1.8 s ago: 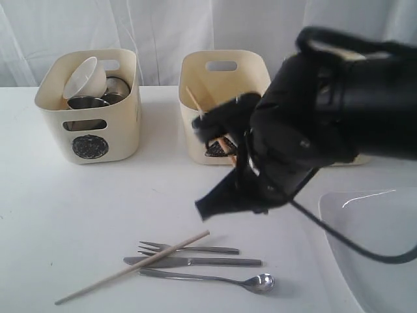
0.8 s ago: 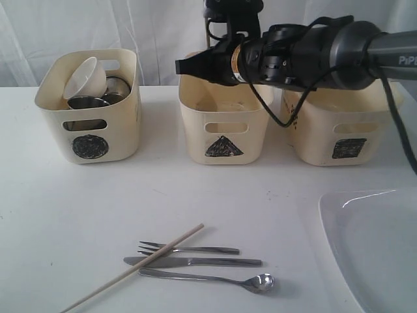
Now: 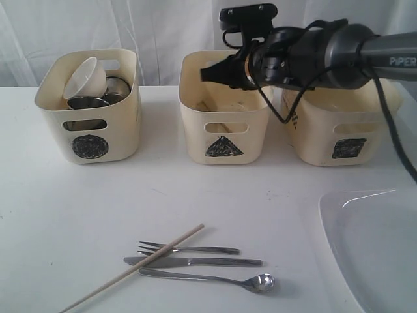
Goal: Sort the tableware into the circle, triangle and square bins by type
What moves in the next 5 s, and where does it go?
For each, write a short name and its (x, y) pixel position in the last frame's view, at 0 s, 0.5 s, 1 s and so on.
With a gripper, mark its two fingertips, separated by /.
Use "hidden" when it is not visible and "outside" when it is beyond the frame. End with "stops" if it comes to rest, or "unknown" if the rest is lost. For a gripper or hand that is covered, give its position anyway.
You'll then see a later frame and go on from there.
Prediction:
wooden chopstick: (132, 269) (132, 269) (132, 269) (132, 269) (132, 269) (132, 269) (134, 269) (131, 251) (103, 154) (163, 85) (233, 51)
robot's right gripper: (230, 71)/(245, 69) (192, 31)/(210, 25) (163, 250)/(168, 228) (109, 310)/(106, 259) (115, 308)/(115, 267) (111, 293)/(116, 256) (125, 296)/(128, 271) (114, 258)/(114, 252) (73, 175)/(76, 169) (154, 95)/(159, 92) outside

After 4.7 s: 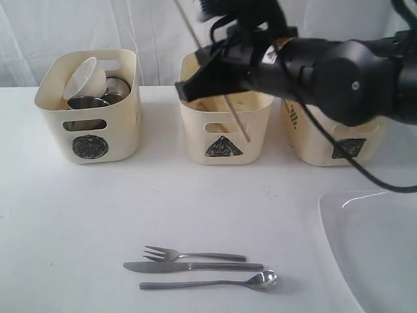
wooden chopstick: (210, 65) (248, 42) (228, 54) (225, 91) hidden hidden hidden hidden hidden hidden (227, 119)
robot's right gripper: (201, 53)/(206, 51) (244, 21)/(249, 21) (223, 25)/(227, 25) (218, 30)/(240, 30) (210, 57)/(221, 53) (204, 217)/(207, 213) (199, 270)/(201, 257) (197, 296)/(200, 267) (202, 294)/(203, 265) (223, 297)/(222, 271) (221, 299)/(220, 272)

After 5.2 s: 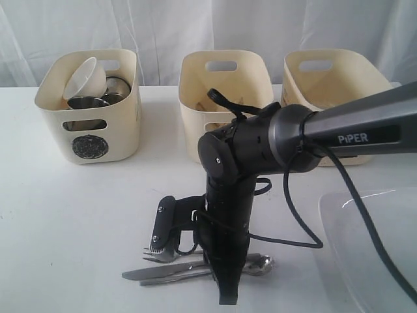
long metal spoon: (207, 272) (213, 188) (219, 105) (232, 42) (229, 35) (222, 64) (221, 109) (220, 119) hidden hidden hidden
metal fork: (194, 252) (195, 246) (196, 239) stops
metal table knife: (191, 266) (193, 259) (195, 251) stops
robot's right gripper: (221, 287)/(220, 278) (225, 286)/(225, 282) (211, 159)/(212, 155) (245, 16)/(248, 14) (225, 49)/(228, 48) (221, 56)/(225, 54) (215, 55)/(230, 51) (271, 87)/(271, 87) (234, 186)/(234, 186) (199, 247)/(202, 230) (192, 256)/(196, 231)

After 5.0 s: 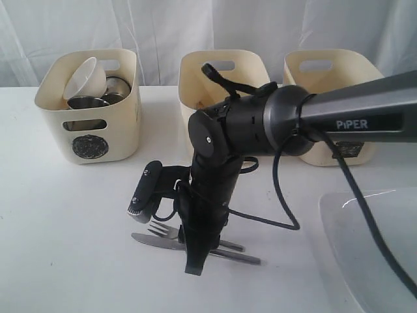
metal fork: (196, 237) (196, 237) (196, 237) (198, 237) (197, 229) (195, 222) (160, 110) (167, 58) (218, 99) (228, 125) (228, 125)
robot's right gripper: (192, 256)/(196, 231) (191, 234)/(199, 212) (195, 238)/(203, 216) (202, 248)/(209, 224) (201, 234)/(204, 226) (199, 224)/(200, 221) (184, 176)/(185, 173) (167, 14)/(169, 12) (219, 55)/(219, 55) (222, 38)/(222, 38) (256, 185)/(256, 185)

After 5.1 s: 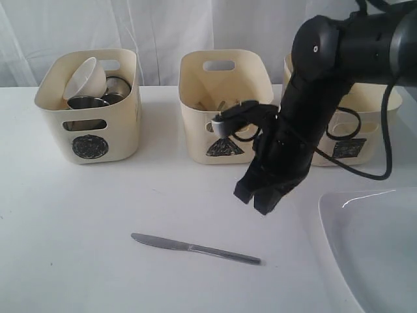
metal table knife: (196, 248) (196, 248) (196, 248) (194, 245) (190, 238) (190, 240) (190, 240) (190, 240) (190, 240) (190, 241) (191, 243)
robot's right gripper: (259, 207)/(259, 207) (223, 270)/(235, 252) (226, 276)/(234, 246) (234, 279)/(238, 251) (232, 241)/(241, 217) (230, 244)/(237, 220) (221, 244)/(221, 218) (204, 236)/(203, 217) (222, 246)/(207, 222) (212, 240)/(200, 214) (215, 252)/(208, 231)

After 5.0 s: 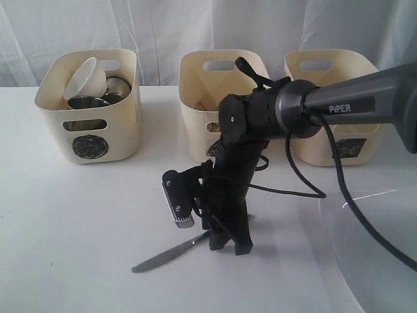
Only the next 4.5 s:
metal table knife: (191, 243) (198, 246) (202, 246) (196, 233) (189, 212) (193, 208) stops
robot's right gripper: (215, 252)/(208, 231) (225, 266)/(222, 251) (226, 262)/(229, 251) (216, 243)/(219, 237) (202, 217)/(202, 217) (201, 222)/(206, 211) (196, 231)/(208, 207) (218, 243)/(230, 220) (229, 241)/(237, 224) (233, 237)/(236, 231)

